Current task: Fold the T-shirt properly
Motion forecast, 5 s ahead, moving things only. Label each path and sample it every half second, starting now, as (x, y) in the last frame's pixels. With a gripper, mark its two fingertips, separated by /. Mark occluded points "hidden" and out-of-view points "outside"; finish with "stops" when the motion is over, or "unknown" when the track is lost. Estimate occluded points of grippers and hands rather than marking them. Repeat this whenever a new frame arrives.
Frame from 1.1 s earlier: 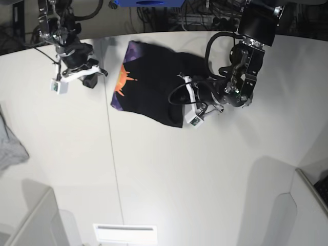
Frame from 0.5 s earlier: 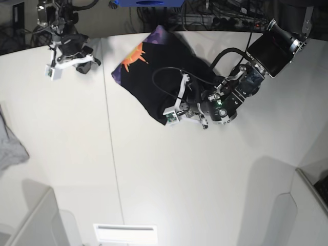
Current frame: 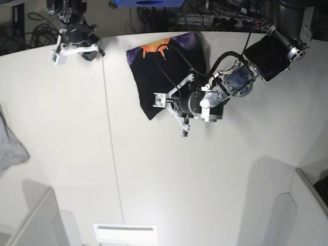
black T-shirt with orange and purple print: (170, 73) (165, 84) (162, 86) (156, 84) (152, 83) (152, 83) (152, 84) (152, 85) (153, 89) (153, 94) (153, 95)
robot's left gripper: (175, 102)/(175, 99) (168, 108)/(168, 104) (162, 109)/(162, 105) (150, 104)/(151, 100) (149, 104)/(150, 100) (152, 108)/(152, 104) (152, 108)/(153, 104) (151, 107)/(152, 103) (147, 131)/(151, 113) (136, 169)/(137, 148) (189, 149)/(189, 149)
robot's right gripper: (88, 62)/(88, 62) (92, 61)/(92, 61) (90, 63)/(90, 63) (91, 64)/(91, 64) (91, 66)/(91, 66) (92, 69)/(92, 69) (92, 70)/(92, 70) (91, 68)/(91, 68) (91, 68)/(91, 68) (92, 68)/(91, 68) (75, 70)/(75, 70)

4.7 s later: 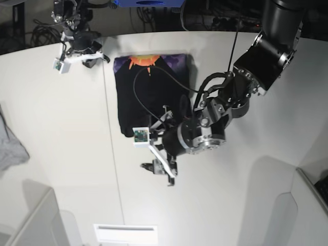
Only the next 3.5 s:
robot's left gripper: (143, 165)/(142, 143) (212, 129)/(212, 128) (227, 79)/(227, 79) (236, 28)/(236, 28) outside outside outside outside
robot's right gripper: (89, 69)/(88, 69) (69, 75)/(68, 75) (79, 57)/(79, 57) (68, 21)/(67, 21) outside outside outside outside

